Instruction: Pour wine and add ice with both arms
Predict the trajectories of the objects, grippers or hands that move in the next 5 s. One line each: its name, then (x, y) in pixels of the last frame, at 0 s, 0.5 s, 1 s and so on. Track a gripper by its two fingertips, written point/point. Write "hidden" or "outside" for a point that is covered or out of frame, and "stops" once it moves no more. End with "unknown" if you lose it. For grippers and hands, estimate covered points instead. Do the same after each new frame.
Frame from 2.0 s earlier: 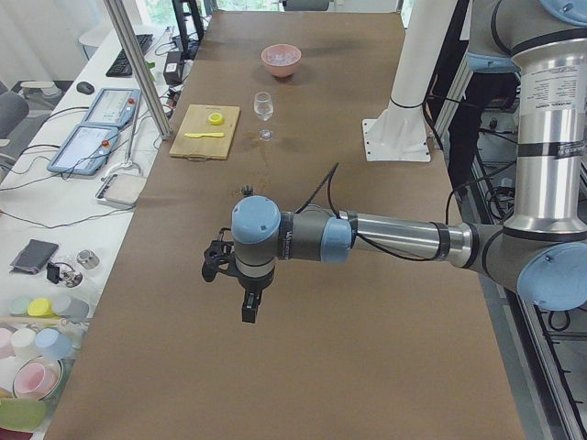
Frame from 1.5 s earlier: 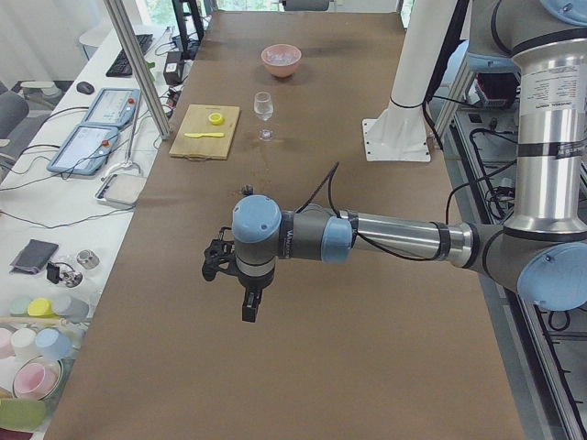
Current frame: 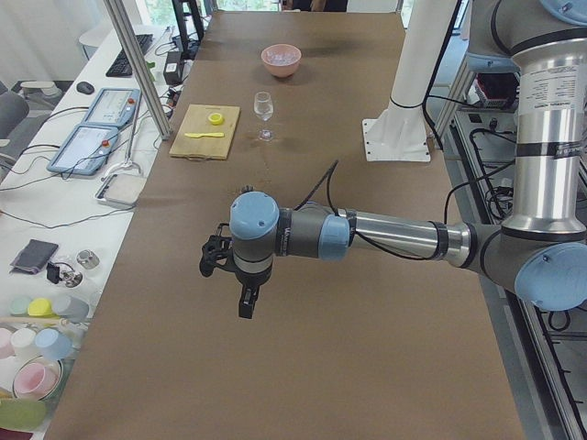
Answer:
robot's left gripper: (248, 312)/(257, 279) (250, 309)/(260, 276) (251, 308)/(260, 275) (249, 305)/(259, 272) (248, 266)/(253, 235) (260, 190)/(260, 165) (273, 163)/(269, 144) (282, 173)/(276, 157) (279, 188)/(270, 173) (274, 198)/(264, 183) (269, 200)/(259, 186)

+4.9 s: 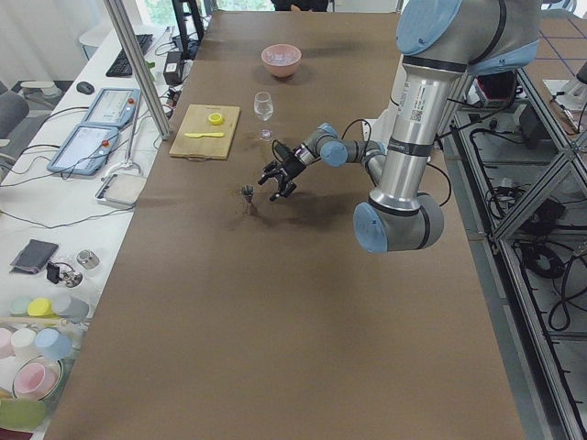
steel jigger: (248, 200) (248, 200) (248, 200) (248, 200) (248, 200) (248, 194) (249, 165) (254, 122) (266, 104) (273, 93) (276, 88)
robot's left gripper: (270, 200)/(260, 185) (265, 204)/(255, 189) (260, 211)/(249, 196) (256, 213)/(245, 199) (252, 213)/(242, 200) (244, 208)/(242, 205) (241, 178)/(239, 174) (249, 132)/(248, 128) (263, 112)/(264, 109) (268, 97)/(269, 94) (276, 94)/(278, 91)

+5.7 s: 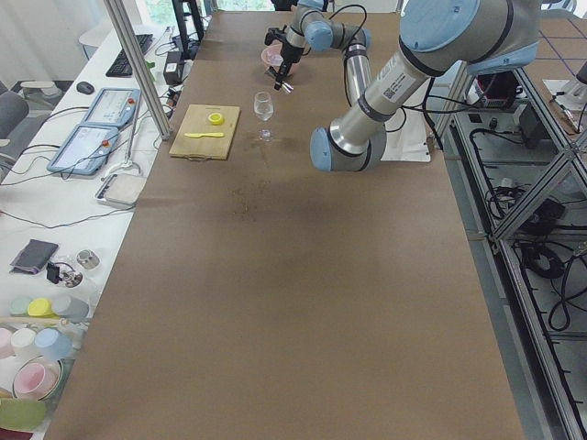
steel jigger: (280, 80) (280, 81) (281, 82) (282, 83) (283, 80) (285, 77) (284, 75) (279, 76) (272, 81) (267, 98) (262, 118)
robot's left gripper: (277, 90)/(278, 88) (276, 96)/(278, 94) (280, 99)/(282, 97) (283, 93)/(284, 91) (286, 91)/(288, 91) (287, 92)/(289, 92) (285, 87)/(287, 87) (278, 84)/(280, 84) (271, 91)/(273, 89) (264, 112)/(265, 109) (254, 128)/(254, 125)

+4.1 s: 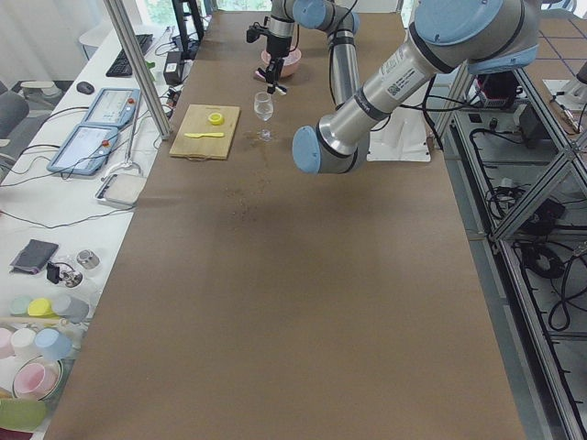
steel jigger: (271, 82) (266, 102) (261, 122) (263, 146) (271, 169) (276, 176) (281, 183) stops
robot's left gripper: (271, 95)/(272, 93) (263, 115)/(264, 112) (253, 132)/(253, 129) (259, 160)/(258, 156) (265, 181)/(264, 177) (268, 194)/(267, 190) (275, 192)/(274, 188) (276, 193)/(274, 185) (278, 192)/(275, 180) (290, 187)/(285, 170) (314, 169)/(308, 154)
robot's right gripper: (284, 5)/outside (284, 4)/outside (281, 10)/(282, 4) (280, 25)/(281, 18) (280, 35)/(281, 26) stops

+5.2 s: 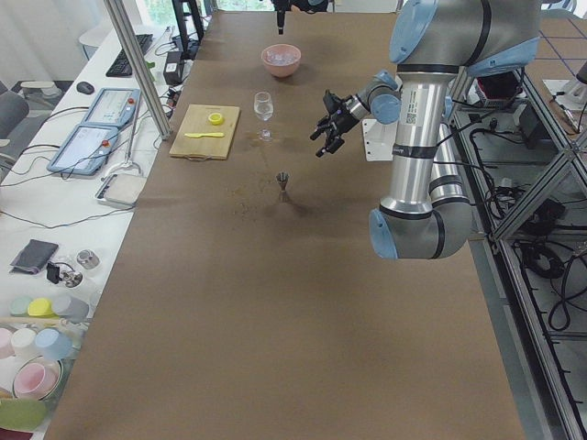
robot's left gripper: (316, 157)/(311, 141) (294, 127)/(291, 112) (264, 119)/(265, 103) (243, 119)/(247, 104) (239, 121)/(244, 105) (239, 121)/(243, 106) (239, 121)/(243, 106) (239, 121)/(243, 106) (239, 121)/(243, 105) (239, 121)/(243, 105) (229, 125)/(235, 109)
robot's right gripper: (281, 36)/(282, 27) (280, 37)/(281, 28) (282, 47)/(279, 36) (280, 54)/(273, 44) (282, 57)/(274, 48) (283, 59)/(275, 51) (281, 61)/(275, 54) (282, 59)/(277, 55) (282, 58)/(279, 55) (276, 51)/(274, 49) (265, 42)/(263, 40)

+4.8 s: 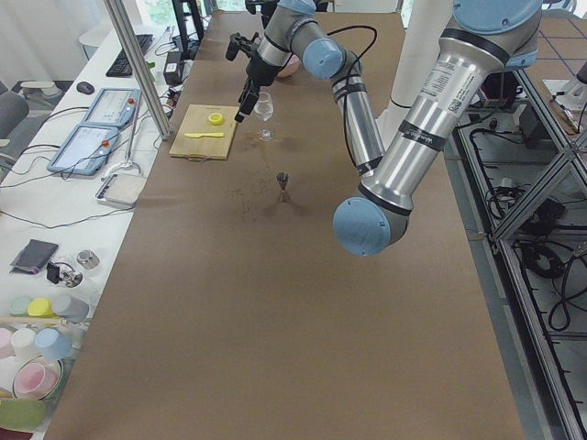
clear ice cube: hidden hidden (258, 66) (260, 76) (263, 86) (265, 92) (264, 106) stops
robot's left gripper: (237, 122)/(241, 105) (212, 138)/(221, 121) (186, 181)/(198, 157) (197, 223)/(211, 197) (199, 228)/(212, 202) (198, 229)/(212, 202) (201, 243)/(215, 215) (207, 259)/(221, 230) (210, 281)/(224, 251) (222, 307)/(233, 275) (240, 325)/(248, 292)
robot's right gripper: (271, 45)/(269, 43) (260, 44)/(259, 42) (256, 67)/(256, 66) (257, 84)/(257, 82) (262, 93)/(263, 91) (264, 94)/(264, 91) (260, 72)/(262, 69) (259, 36)/(259, 33) (259, 17)/(258, 11) (274, 10)/(273, 2) (283, 9)/(283, 1)

